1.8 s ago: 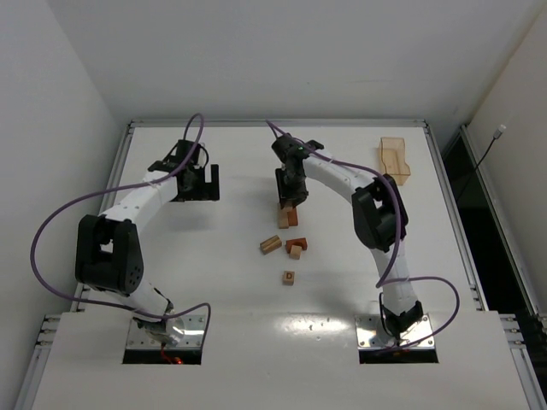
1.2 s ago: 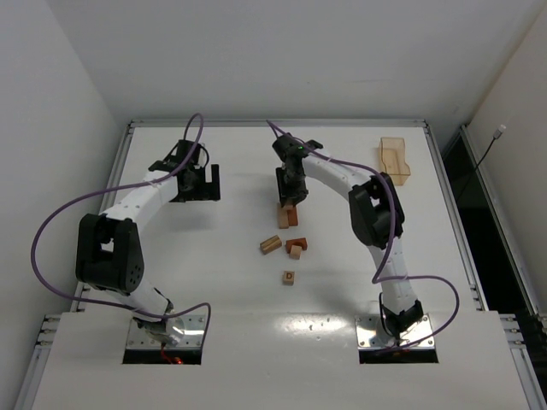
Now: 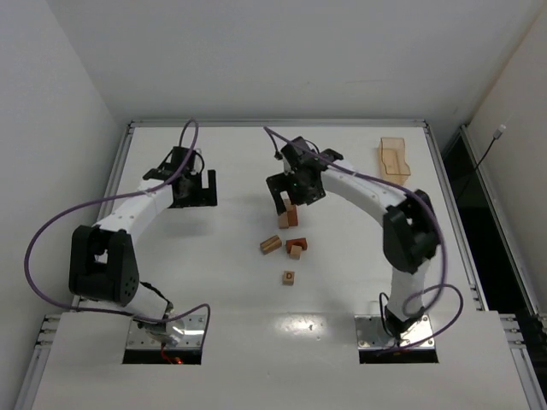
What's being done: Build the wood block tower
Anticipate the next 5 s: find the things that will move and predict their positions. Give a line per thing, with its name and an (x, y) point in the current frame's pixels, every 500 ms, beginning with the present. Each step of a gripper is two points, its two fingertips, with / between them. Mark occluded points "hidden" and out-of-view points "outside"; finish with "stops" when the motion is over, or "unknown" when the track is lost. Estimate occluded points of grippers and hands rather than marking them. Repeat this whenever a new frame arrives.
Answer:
wooden cube with letter D: (289, 278) (289, 278) hidden hidden hidden hidden hidden hidden (294, 214) (292, 213) (290, 211)
robot's right gripper: (279, 214)/(304, 204) (291, 280)/(293, 260) (284, 287)/(285, 269) (282, 287)/(283, 270) (283, 285)/(284, 269) (286, 280)/(287, 273) (283, 271)/(284, 266) (293, 204)/(298, 202) (289, 214)/(294, 214) stops

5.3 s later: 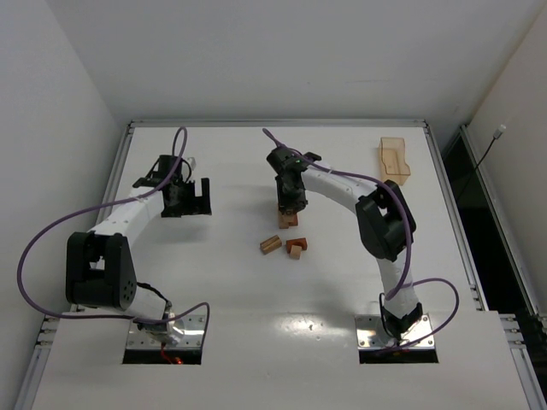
robot's left gripper: (184, 215)/(211, 213) (184, 215)/(211, 213) (185, 216)/(212, 213) (185, 215)/(212, 213) (186, 215)/(212, 213) (219, 219)/(243, 227) (264, 239)/(282, 257) (261, 237)/(274, 248) (266, 241)/(277, 251) (268, 244)/(277, 252) (271, 246)/(275, 250)
robot's right gripper: (285, 213)/(290, 213) (285, 214)/(290, 214) (286, 214)/(290, 213) (279, 215)/(297, 213) (279, 225)/(303, 219) (307, 255)/(321, 237) (347, 222)/(367, 211) (357, 221)/(379, 214) (358, 221)/(380, 214) (361, 221)/(383, 215) (362, 220)/(384, 215)

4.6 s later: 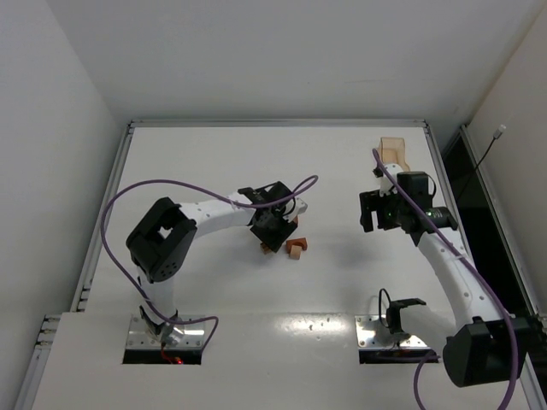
striped oblong wooden block: (271, 244) (272, 240) (274, 215) (279, 201) (286, 198) (288, 199) (288, 203) stops
robot's left gripper: (269, 244)/(277, 252) (271, 245)/(275, 249) (276, 214)/(282, 216) (278, 202)/(284, 203) (284, 201)/(291, 201) (289, 203)/(295, 204) (288, 206)/(294, 206) (286, 206)/(292, 206) (287, 207)/(293, 207) (276, 205)/(299, 206) (277, 186)/(304, 187)
robot's right gripper: (361, 221)/(383, 215) (362, 220)/(384, 215) (360, 220)/(382, 216) (364, 218)/(386, 216) (368, 217)/(390, 216) (367, 217)/(389, 216) (367, 218)/(389, 218) (366, 219)/(388, 219) (366, 217)/(387, 217) (366, 217)/(387, 218) (354, 220)/(371, 218)

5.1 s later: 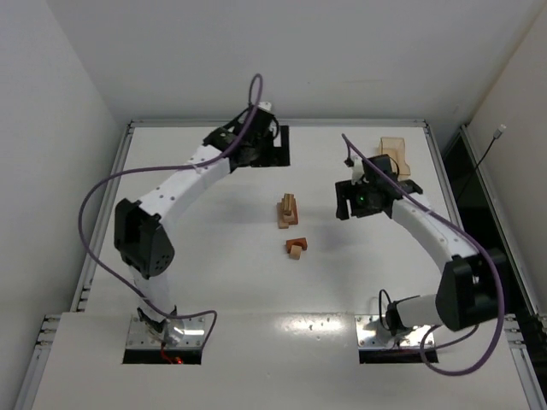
robot's left gripper: (258, 163)/(287, 163) (207, 185)/(235, 184) (206, 181)/(234, 179) (208, 183)/(236, 180) (209, 183)/(236, 180) (229, 204)/(234, 203) (257, 209)/(261, 209) (269, 212)/(275, 212) (271, 211)/(279, 211) (273, 209)/(281, 210) (274, 208)/(282, 208)
robot's right gripper: (338, 215)/(354, 212) (306, 198)/(319, 196) (298, 200)/(311, 198) (295, 202)/(310, 200) (294, 200)/(308, 198) (324, 203)/(327, 203) (336, 206)/(340, 206) stops

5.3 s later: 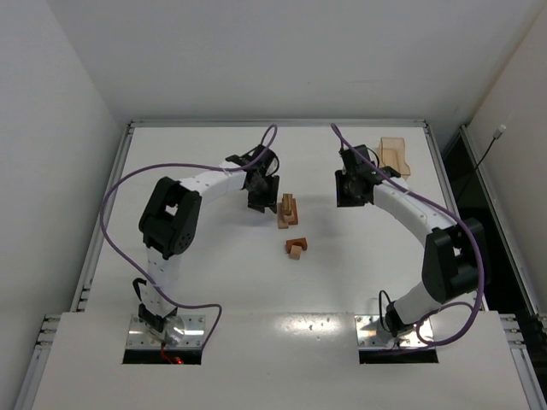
red-brown arch block: (297, 244) (297, 244) (297, 244) (297, 244) (297, 244) (297, 244) (297, 244) (297, 244) (297, 245) (299, 242) (294, 211)
robot's left gripper: (268, 212)/(276, 212) (239, 202)/(262, 200) (199, 199)/(223, 191) (200, 201)/(224, 193) (200, 203)/(224, 195) (201, 202)/(225, 194) (201, 204)/(224, 195) (200, 205)/(223, 196) (200, 206)/(223, 196) (200, 206)/(223, 196) (230, 214)/(244, 208)
robot's right gripper: (338, 205)/(343, 204) (311, 216)/(321, 212) (296, 248)/(302, 237) (298, 247)/(303, 239) (300, 240)/(306, 233) (299, 240)/(305, 232) (298, 242)/(304, 234) (299, 244)/(304, 236) (299, 242)/(300, 240) (303, 246)/(305, 243) (298, 217)/(300, 213)

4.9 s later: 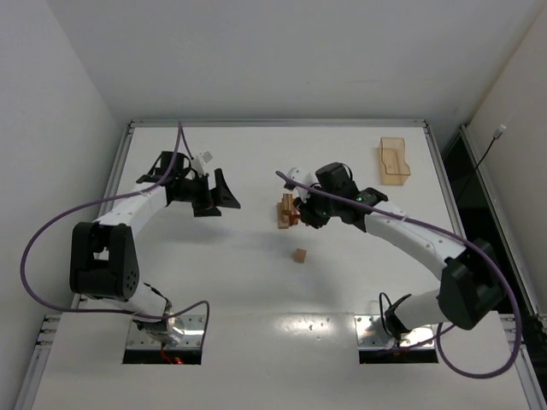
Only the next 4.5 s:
red-brown arch block: (297, 209) (271, 225) (267, 224) (264, 225) (262, 224) (258, 223) (243, 219) (244, 211) hidden hidden
robot's left gripper: (224, 213)/(240, 207) (258, 212)/(264, 214) (260, 219)/(265, 221) (261, 222)/(265, 225) (262, 222)/(264, 224) (263, 223)/(264, 224) (242, 225)/(247, 226) (239, 217)/(246, 217) (270, 204)/(277, 204) (282, 199)/(288, 200)
robot's right gripper: (302, 219)/(304, 216) (278, 228)/(279, 224) (275, 222)/(276, 217) (273, 222)/(274, 217) (270, 220)/(270, 216) (269, 221)/(270, 217) (279, 213)/(293, 190) (343, 158)/(362, 155) (384, 160)/(403, 164) (383, 165)/(405, 172)

